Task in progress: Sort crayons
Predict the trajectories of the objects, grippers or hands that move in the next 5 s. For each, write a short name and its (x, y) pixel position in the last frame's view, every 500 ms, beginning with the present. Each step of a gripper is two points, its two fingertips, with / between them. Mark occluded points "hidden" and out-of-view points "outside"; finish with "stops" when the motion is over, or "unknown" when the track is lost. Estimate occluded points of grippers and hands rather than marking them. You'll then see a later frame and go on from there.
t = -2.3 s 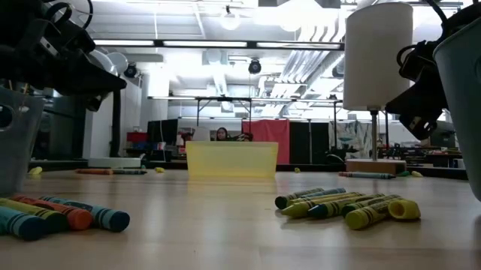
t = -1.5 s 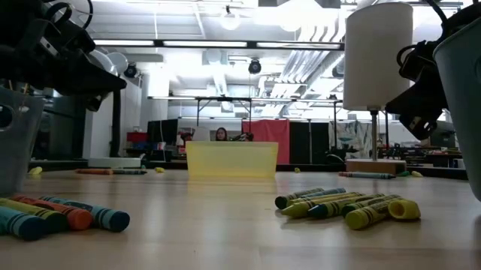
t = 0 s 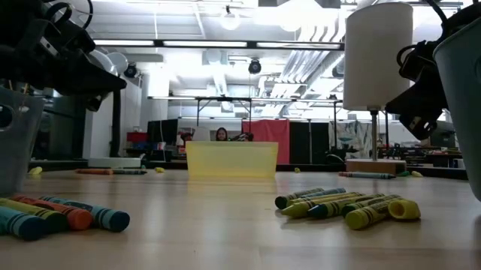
blue crayon: (371, 175) (371, 175) (371, 175) (371, 175) (371, 175) (371, 175) (371, 175) (371, 175) (371, 176) (371, 176) (320, 146)
robot's right gripper: (388, 111)/(388, 111) (388, 111)/(388, 111) (388, 111)/(388, 111) (360, 81)/(360, 81) (344, 88)/(344, 88) (361, 152)/(369, 152) (351, 168)/(360, 167) (356, 178)/(364, 175) (365, 182)/(373, 179) (370, 181)/(370, 180) (307, 140)/(307, 140)

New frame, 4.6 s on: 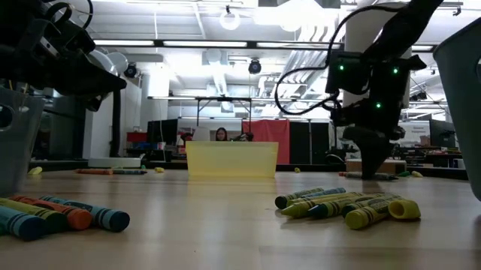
blue crayon: (371, 176) (307, 138) (280, 59) (273, 52) (263, 39) (246, 36) (230, 48) (221, 49) (219, 45) (220, 41) (207, 51)
robot's left gripper: (126, 87)/(126, 87) (126, 87)/(126, 87) (126, 86)/(126, 86) (129, 76)/(129, 76) (156, 43)/(154, 35) (224, 34)/(221, 24) (231, 31)/(231, 19) (230, 29)/(228, 16) (225, 28)/(224, 18) (225, 27)/(225, 25) (212, 39)/(212, 39)
robot's right gripper: (364, 177)/(364, 177) (302, 137)/(302, 137) (276, 58)/(276, 58) (271, 48)/(271, 48) (257, 26)/(257, 26) (241, 41)/(241, 41) (231, 38)/(231, 38) (215, 45)/(215, 45) (217, 41)/(217, 41) (217, 40)/(217, 41) (222, 54)/(230, 57)

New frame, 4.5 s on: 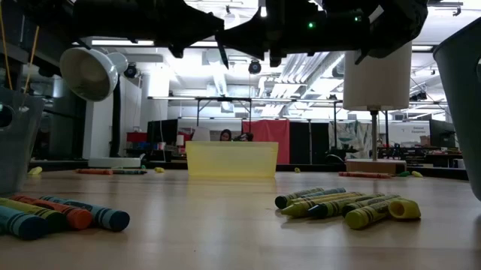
blue crayon: (220, 41) (207, 51) hidden hidden hidden hidden hidden hidden hidden hidden hidden
robot's left gripper: (225, 27)/(225, 25) (212, 39)/(212, 39) (122, 50)/(122, 50) outside outside outside (125, 61)/(118, 60) (151, 125)/(152, 127) (147, 155)/(146, 159) (141, 165)/(141, 171) (137, 169)/(138, 173)
robot's right gripper: (217, 40)/(217, 41) (222, 54)/(230, 57) (240, 46)/(250, 49) (240, 45)/(249, 50) (240, 45)/(249, 49) (240, 45)/(249, 49) (240, 46)/(249, 49) (241, 51)/(249, 53) stops

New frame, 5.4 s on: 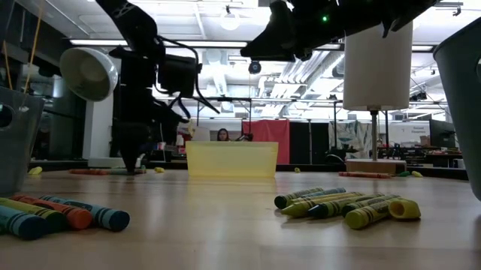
green crayon: (124, 172) (117, 173) (116, 173) (117, 168) (118, 164) (176, 76) (193, 33) hidden hidden hidden hidden
red-orange crayon: (89, 172) (88, 172) (88, 172) (68, 172) (48, 173) stops
robot's left gripper: (131, 164)/(129, 169) (128, 164)/(120, 169) (131, 172)/(121, 177) (125, 176)/(119, 178) (140, 162)/(140, 162) (204, 44)/(204, 44) (196, 13)/(196, 13) (181, 8)/(181, 8) outside outside outside
robot's right gripper: (242, 54)/(250, 58) (243, 58)/(251, 61) (244, 61)/(252, 64) (244, 61)/(252, 64) (244, 61)/(252, 64) (239, 56)/(244, 62) stops

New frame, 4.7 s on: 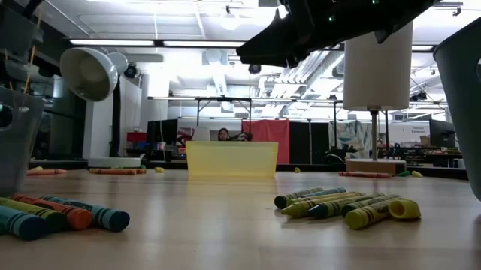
grey-blue plastic basket: (467, 109) (467, 109) (467, 109) (467, 109) (467, 109) (467, 109) (467, 109) (467, 94) (467, 79) (455, 93) (442, 107)
robot's left gripper: outside outside outside (155, 36)/(150, 33) (190, 60)/(189, 56) (191, 60)/(189, 56) (191, 57)/(190, 52) stops
robot's right gripper: (237, 53)/(241, 60) (237, 54)/(241, 62) (237, 53)/(241, 60) (236, 51)/(240, 58) (236, 49)/(239, 56) (236, 49)/(239, 56) (272, 79)/(268, 90) (366, 125)/(336, 130) (354, 175)/(323, 169) (326, 160)/(303, 152) (287, 100)/(277, 91)

